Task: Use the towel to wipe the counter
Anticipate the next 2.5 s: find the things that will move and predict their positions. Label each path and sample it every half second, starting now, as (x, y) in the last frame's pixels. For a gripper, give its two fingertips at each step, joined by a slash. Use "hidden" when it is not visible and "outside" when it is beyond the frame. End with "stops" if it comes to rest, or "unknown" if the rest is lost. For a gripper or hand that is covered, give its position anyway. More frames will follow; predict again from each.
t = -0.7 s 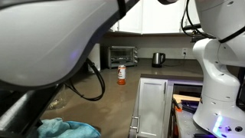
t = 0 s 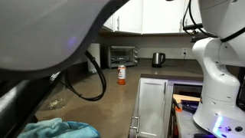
gripper: (33, 123)/outside (43, 116)/outside (60, 111)/outside (76, 107)/outside (98, 101)/outside (106, 97)/(91, 129)

